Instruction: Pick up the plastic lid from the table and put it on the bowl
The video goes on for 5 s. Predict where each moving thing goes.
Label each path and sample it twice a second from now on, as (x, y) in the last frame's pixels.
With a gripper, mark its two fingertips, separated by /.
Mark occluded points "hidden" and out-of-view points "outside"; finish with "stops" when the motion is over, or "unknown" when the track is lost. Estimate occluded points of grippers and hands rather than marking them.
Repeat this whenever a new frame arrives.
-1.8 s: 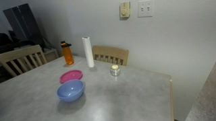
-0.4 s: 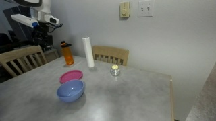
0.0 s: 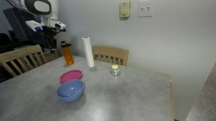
gripper: (53, 53)/(48, 48) (59, 64)/(56, 59) (58, 62)/(55, 58) (58, 66)/(57, 62) (64, 70)/(63, 67) (69, 72)/(66, 69) (71, 74)/(68, 71) (71, 72)/(69, 70) (74, 74)/(73, 71) (74, 74)/(74, 71) (74, 75)/(75, 73)

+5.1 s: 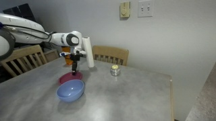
pink plastic lid: (71, 78) (72, 78) (74, 78) (75, 76) (71, 74) (65, 72) (63, 71) (65, 72) (64, 74) (65, 78) (67, 82)
gripper: (74, 75)/(75, 73) (74, 76)/(75, 75) (75, 74)/(75, 74) (75, 71)/(75, 70) (70, 67)/(70, 67) (64, 65)/(64, 64) (63, 64)/(63, 64) (66, 65)/(67, 65) (67, 67)/(68, 67) (68, 70)/(68, 70) (71, 74)/(71, 74)

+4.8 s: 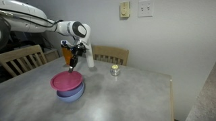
pink plastic lid: (67, 81) (66, 84) (66, 86) (65, 89) (64, 89) (64, 89) (64, 89) (65, 89) (66, 89) stops
gripper: (70, 73)/(70, 73) (70, 75)/(70, 75) (68, 78)/(69, 78) (70, 79)/(71, 79) (70, 76)/(70, 76) (68, 77)/(69, 77) (68, 79)/(69, 78) (69, 78)/(70, 78) (70, 77)/(71, 77) (71, 80)/(71, 80) (72, 79)/(72, 79)

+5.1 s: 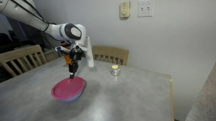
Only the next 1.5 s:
gripper: (72, 79)/(72, 79) (69, 78)/(72, 77) (62, 66)/(65, 64) (59, 57)/(57, 54)

